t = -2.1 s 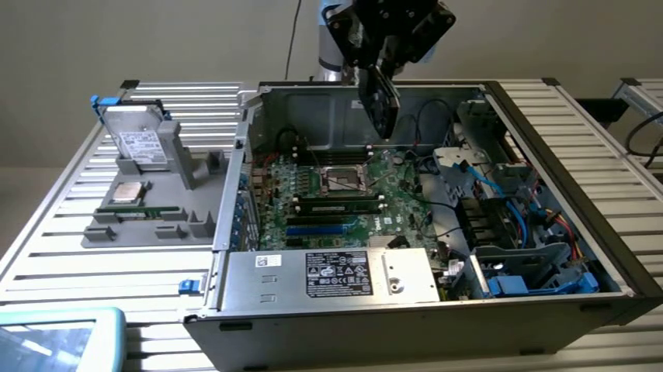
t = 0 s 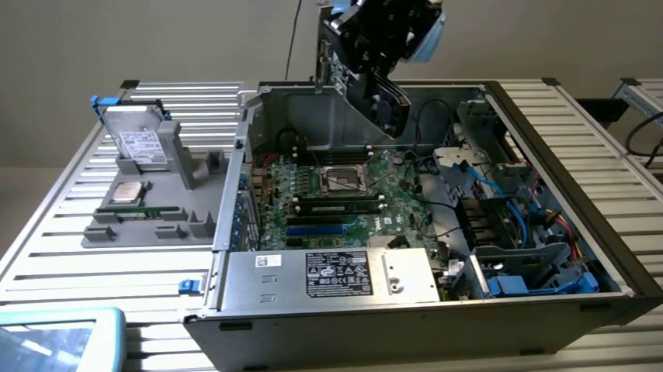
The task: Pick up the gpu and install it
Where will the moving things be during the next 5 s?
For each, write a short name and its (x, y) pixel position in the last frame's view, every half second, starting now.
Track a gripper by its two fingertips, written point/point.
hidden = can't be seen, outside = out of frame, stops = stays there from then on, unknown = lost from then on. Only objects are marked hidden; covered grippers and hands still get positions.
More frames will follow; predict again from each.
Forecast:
graphics card: (364, 91) (361, 91) (359, 90) (356, 90) (354, 91) (353, 92) (352, 94) (351, 96) (351, 99) stops
gripper: (371, 89)/(360, 92) (369, 89)/(359, 93) (368, 89)/(358, 95) (366, 90)/(358, 96) (365, 91)/(358, 97) (364, 92)/(358, 99) (363, 93)/(358, 100) (363, 94)/(359, 102) (363, 96)/(361, 104) (364, 98)/(363, 106) (365, 100)/(365, 108)

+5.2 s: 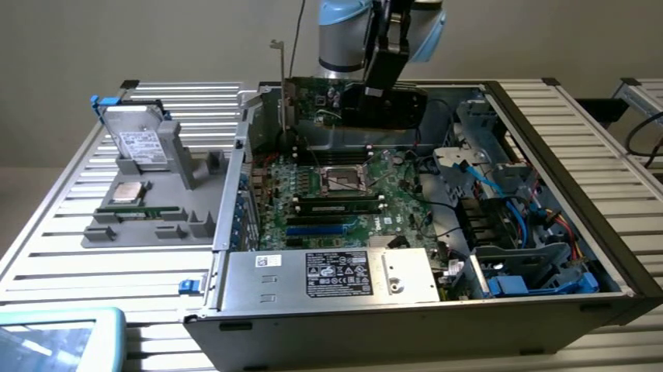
graphics card: (353, 104) (353, 104) (353, 104) (353, 107) (352, 110) (351, 115) (350, 119) (349, 124) (348, 128) (347, 132) (345, 138)
gripper: (365, 100)/(366, 108) (365, 100)/(366, 108) (365, 100)/(366, 108) (365, 101)/(366, 109) (365, 105)/(366, 114) (363, 110)/(364, 118) (362, 113)/(363, 121) (363, 117)/(364, 125) (362, 120)/(363, 129) (361, 125)/(363, 133) (359, 131)/(361, 139)

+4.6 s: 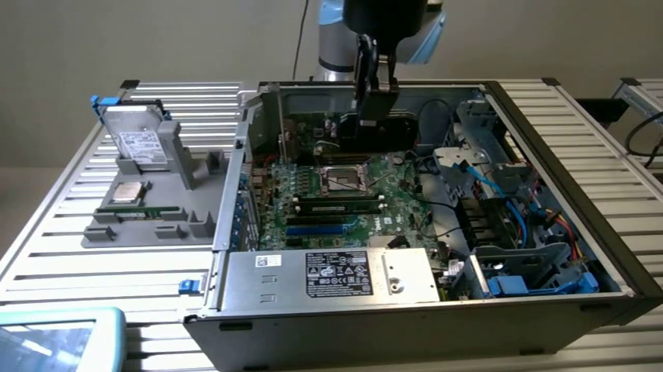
graphics card: (347, 133) (344, 139) (341, 145) (338, 151) (335, 157) (334, 165) (333, 172) (333, 178) (331, 178) (329, 179) (328, 183)
gripper: (361, 126)/(362, 135) (359, 132)/(360, 141) (356, 138)/(358, 146) (353, 143)/(354, 152) (348, 149)/(349, 158) (347, 156)/(348, 165) (347, 164)/(348, 173) (346, 170)/(347, 179) (343, 172)/(344, 181) stops

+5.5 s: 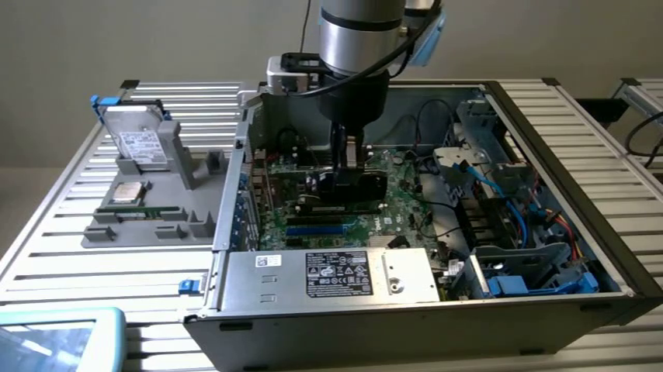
graphics card: (326, 187) (326, 191) (324, 193) (323, 194) (322, 196) (321, 198) (320, 199) stops
gripper: (338, 180)/(339, 189) (338, 185)/(339, 193) (337, 185)/(339, 194) (335, 186)/(336, 194) (335, 189)/(336, 198) (333, 191)/(334, 200) stops

